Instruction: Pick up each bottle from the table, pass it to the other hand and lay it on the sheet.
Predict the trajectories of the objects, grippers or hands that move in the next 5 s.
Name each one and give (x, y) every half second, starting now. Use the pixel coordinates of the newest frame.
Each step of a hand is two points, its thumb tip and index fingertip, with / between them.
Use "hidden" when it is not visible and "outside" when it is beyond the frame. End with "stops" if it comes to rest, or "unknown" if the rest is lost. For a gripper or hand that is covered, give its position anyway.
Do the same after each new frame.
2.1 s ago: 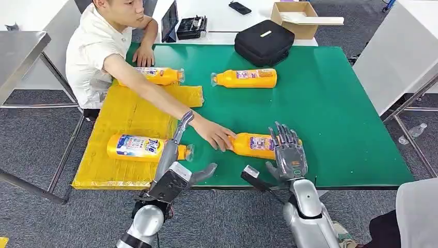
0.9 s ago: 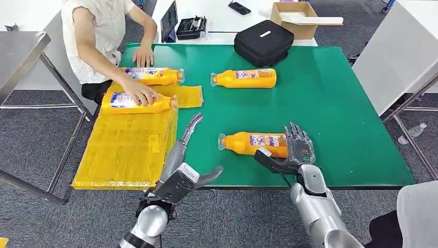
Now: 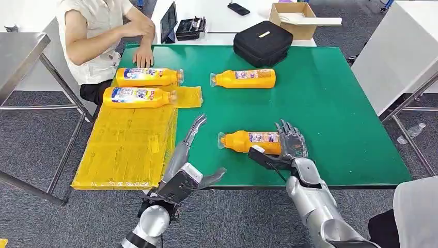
orange detergent bottle: (259, 143) (259, 139) (260, 140) (260, 140) (251, 141) (203, 145) (184, 142) stops
left robot hand: (225, 170)/(205, 116) (226, 171)/(205, 116) (223, 169)/(202, 121) (219, 167)/(198, 125) (216, 165)/(194, 129) (210, 164)/(186, 133) (207, 157)/(183, 124) (204, 153)/(179, 118) (202, 152)/(178, 117) (201, 151)/(182, 123) (199, 150)/(186, 128)
right robot hand: (261, 153)/(276, 123) (261, 151)/(276, 127) (264, 155)/(276, 131) (267, 158)/(277, 134) (262, 162)/(268, 137) (225, 166)/(221, 135) (206, 171)/(205, 136) (198, 171)/(202, 137) (196, 171)/(201, 139) (197, 177)/(204, 139) (200, 183)/(208, 138)
seated person's right hand: (146, 27)/(154, 32) (142, 29)/(148, 38) (141, 28)/(148, 38) (140, 28)/(148, 37) (139, 27)/(148, 36) stops

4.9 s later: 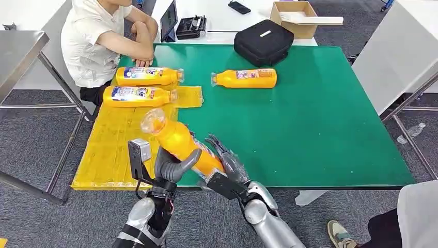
orange detergent bottle: (183, 145) (179, 143) (174, 142) (171, 141) (168, 145) (164, 146) (158, 146) (155, 147) stops
white handheld controller: hidden hidden hidden hidden (400, 104) (394, 107) (388, 111) (384, 114) hidden hidden hidden
left robot hand: (200, 151)/(186, 129) (194, 149)/(186, 127) (188, 147)/(186, 125) (183, 146)/(185, 125) (180, 151)/(182, 129) (177, 152)/(178, 130) (174, 152)/(175, 130) (174, 153)/(174, 129) (177, 154)/(178, 126) (180, 156)/(181, 123) (187, 153)/(188, 115)
right robot hand: (199, 184)/(207, 138) (203, 181)/(213, 137) (206, 179)/(218, 135) (209, 177)/(223, 134) (209, 176)/(221, 134) (209, 175)/(220, 134) (207, 174)/(218, 134) (207, 174)/(218, 135) (208, 176)/(219, 137) (208, 177)/(219, 139) (210, 177)/(223, 139)
operator's hand: outside outside outside outside (387, 72)/(375, 82) (380, 79)/(369, 88) (372, 87)/(362, 95) (368, 92)/(357, 100) outside outside outside

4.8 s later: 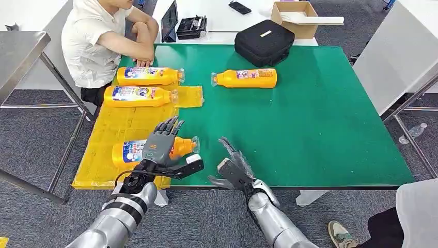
orange detergent bottle: (154, 150) (154, 150) (154, 150) (154, 150) (154, 150) (144, 129) (144, 110) stops
orange detergent bottle: (246, 78) (246, 78) (253, 83) (261, 118) (261, 136) (261, 138) (261, 138) (261, 137) (261, 137) (261, 134) (262, 130)
left robot hand: (182, 157)/(183, 121) (194, 147)/(194, 106) (192, 146)/(171, 106) (189, 156)/(160, 115) (188, 162)/(160, 122) (189, 163)/(162, 123) (194, 165)/(168, 123) (196, 166)/(170, 123) (198, 166)/(172, 124) (194, 165)/(168, 126) (189, 163)/(165, 128)
right robot hand: (209, 177)/(220, 140) (213, 177)/(227, 138) (245, 164)/(258, 127) (265, 161)/(281, 129) (272, 158)/(290, 128) (271, 156)/(290, 128) (259, 149)/(275, 119) (255, 146)/(270, 116) (257, 147)/(272, 121) (259, 148)/(274, 124) (262, 150)/(276, 128)
seated person's right hand: (138, 25)/(148, 34) (147, 42)/(151, 53) (215, 69)/(210, 82) (243, 112)/(234, 125) (224, 131)/(220, 140) (171, 123)/(168, 135) (171, 109)/(164, 122) (151, 26)/(155, 37) (126, 21)/(133, 27) (128, 24)/(136, 31) (130, 28)/(139, 35)

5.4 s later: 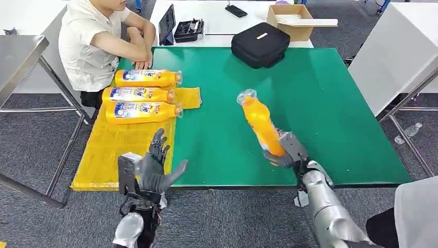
orange detergent bottle: (263, 127) (208, 143) (191, 157) (188, 157) (183, 160) (183, 159) (182, 159) (168, 151) (161, 144) (157, 147) (153, 152)
white handheld controller: hidden hidden hidden hidden hidden hidden hidden hidden (419, 127) (413, 128) (405, 128)
left robot hand: (186, 161)/(162, 129) (194, 175)/(175, 144) (199, 175)/(178, 142) (198, 172)/(178, 136) (196, 167)/(176, 136) (195, 164)/(181, 139) (189, 160)/(176, 137) (186, 158)/(159, 134) (173, 158)/(160, 126) (170, 160)/(166, 131) (170, 162)/(172, 139)
right robot hand: (264, 151)/(277, 131) (219, 169)/(223, 140) (206, 181)/(209, 150) (205, 183)/(205, 151) (201, 186)/(206, 155) (203, 187)/(207, 155) (210, 194)/(210, 153) (223, 201)/(226, 158) (235, 190)/(244, 151) (234, 178)/(245, 141) (230, 167)/(242, 131)
operator's hand: outside outside outside outside outside outside outside outside (408, 84)/(392, 95) (400, 88)/(385, 99) (389, 94)/(376, 104)

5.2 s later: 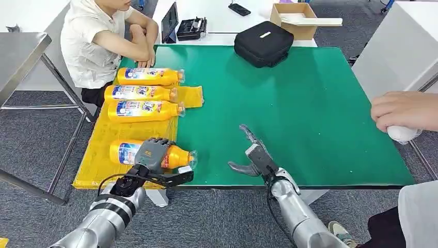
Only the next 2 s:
white handheld controller: (402, 128) (410, 125) (416, 123) hidden hidden
left robot hand: (170, 162)/(174, 143) (170, 159)/(174, 138) (172, 157)/(176, 134) (178, 166)/(185, 139) (188, 175)/(199, 142)
right robot hand: (229, 163)/(241, 127) (227, 162)/(239, 126) (227, 161)/(239, 125) (228, 165)/(242, 129) (233, 171)/(247, 136)
operator's hand: (385, 97)/(372, 106) (394, 92)/(381, 102) (401, 88)/(387, 98) outside outside

